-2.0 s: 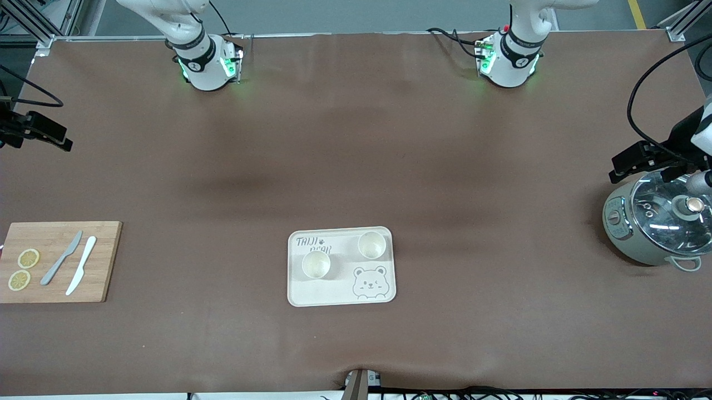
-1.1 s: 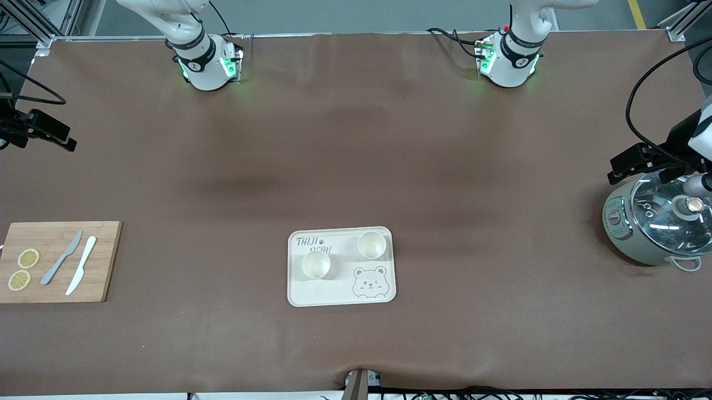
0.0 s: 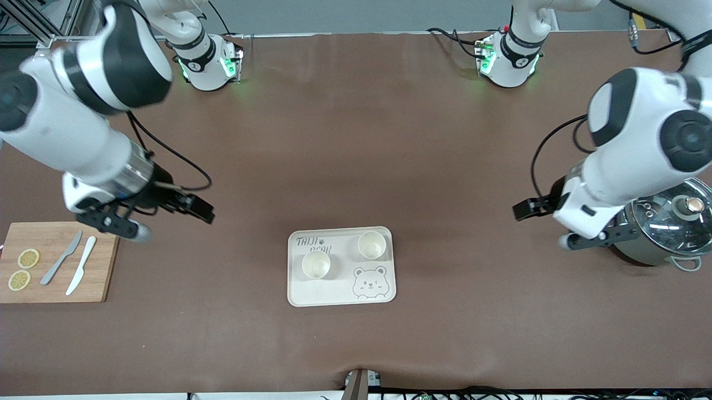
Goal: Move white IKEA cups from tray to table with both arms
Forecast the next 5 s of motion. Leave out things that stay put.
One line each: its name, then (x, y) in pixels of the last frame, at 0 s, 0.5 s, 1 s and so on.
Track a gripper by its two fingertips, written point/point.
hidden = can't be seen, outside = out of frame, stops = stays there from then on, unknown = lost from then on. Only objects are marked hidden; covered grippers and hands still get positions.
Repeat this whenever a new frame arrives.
white cup: (316, 264) (316, 264) (316, 264) (316, 264) (316, 264) (316, 264) (316, 265) (311, 267) (306, 268) (262, 267) (189, 267)
white cup: (373, 244) (373, 244) (373, 244) (373, 244) (373, 244) (373, 245) (374, 248) (380, 252) (412, 262) (459, 275) (506, 283)
robot's left gripper: (517, 218)/(555, 210) (450, 239)/(483, 225) (396, 247)/(425, 232) (378, 250)/(406, 236) (373, 249)/(400, 236) (375, 249)/(394, 238) (383, 246)/(383, 245) (387, 248)/(388, 247) (416, 257)/(417, 257) (471, 270)/(472, 270) (516, 279)/(517, 278)
robot's right gripper: (177, 210)/(212, 220) (219, 242)/(251, 253) (247, 253)/(278, 262) (266, 260)/(296, 267) (276, 266)/(306, 271) (287, 266)/(316, 270) (294, 268)/(312, 270) (303, 269)/(304, 270) (302, 271)/(304, 271) (262, 267)/(263, 267) (174, 271)/(175, 270)

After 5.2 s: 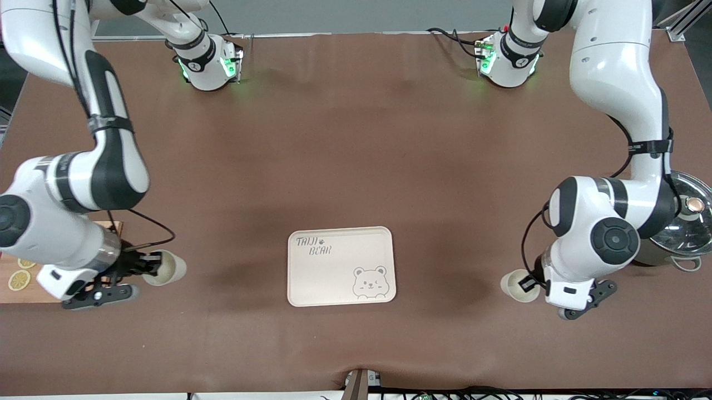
white cup: (165, 268) (138, 270) (154, 273) (169, 276) stops
white cup: (520, 286) (542, 287) (545, 287) (549, 287) stops
robot's left gripper: (531, 280)/(532, 279) (552, 282)/(553, 281) (555, 283)/(556, 283) (559, 283)/(561, 281) (552, 291)/(570, 275) (561, 299)/(589, 281) (564, 274)/(599, 263) (577, 245)/(617, 240) (599, 215)/(644, 211) (613, 200)/(660, 196) (646, 182)/(696, 177)
robot's right gripper: (153, 272)/(154, 272) (129, 276)/(131, 276) (152, 280)/(153, 280) (160, 281)/(161, 281) (163, 283)/(164, 283) (159, 285)/(170, 282) (140, 288)/(170, 279) (111, 268)/(144, 261) (57, 199)/(99, 190) (41, 139)/(86, 135) (35, 138)/(81, 137)

